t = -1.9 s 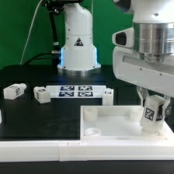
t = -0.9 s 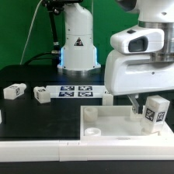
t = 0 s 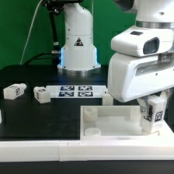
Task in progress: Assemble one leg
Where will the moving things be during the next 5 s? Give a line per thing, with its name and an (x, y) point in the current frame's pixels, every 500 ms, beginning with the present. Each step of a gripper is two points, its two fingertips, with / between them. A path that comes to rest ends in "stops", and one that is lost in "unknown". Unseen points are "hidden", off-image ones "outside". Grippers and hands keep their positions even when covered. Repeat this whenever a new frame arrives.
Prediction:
gripper: (149, 113)/(159, 109) (147, 113)/(160, 109) (145, 111)/(161, 112) (145, 110)/(158, 114) (142, 108)/(161, 116) (137, 108)/(169, 116) (137, 111)/(172, 112) (137, 114)/(168, 110) (145, 113)/(160, 111) (144, 112)/(160, 112) (144, 110)/(158, 114)

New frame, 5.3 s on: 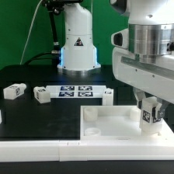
gripper: (145, 110)/(156, 115) (146, 108)/(158, 117) (138, 108)/(167, 117) (136, 111)/(172, 114) (137, 114)/(165, 111) (144, 113)/(158, 112) (144, 112)/(159, 113) (144, 111)/(158, 115) (147, 110)/(155, 116) (147, 109)/(157, 118) (141, 108)/(167, 119)

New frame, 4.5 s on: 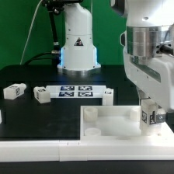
gripper: (147, 109)/(157, 118) (141, 108)/(167, 119) (137, 110)/(171, 116) (135, 114)/(169, 112) (142, 114)/(159, 112) (143, 113)/(159, 114) (145, 112)/(158, 116) (148, 111)/(156, 116) (141, 109)/(164, 119) (136, 112)/(170, 116) (134, 115)/(168, 113)

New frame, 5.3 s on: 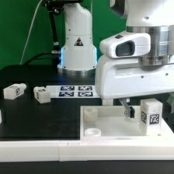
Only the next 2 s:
white table leg with tags: (151, 118) (150, 118) (143, 118) (135, 117) (136, 117)
white square tabletop: (120, 124) (119, 124) (114, 123) (108, 121) (108, 122)
gripper: (133, 116)/(165, 112) (142, 115)/(157, 113) (138, 113)/(153, 115) (125, 111)/(138, 116) (118, 109)/(144, 119)

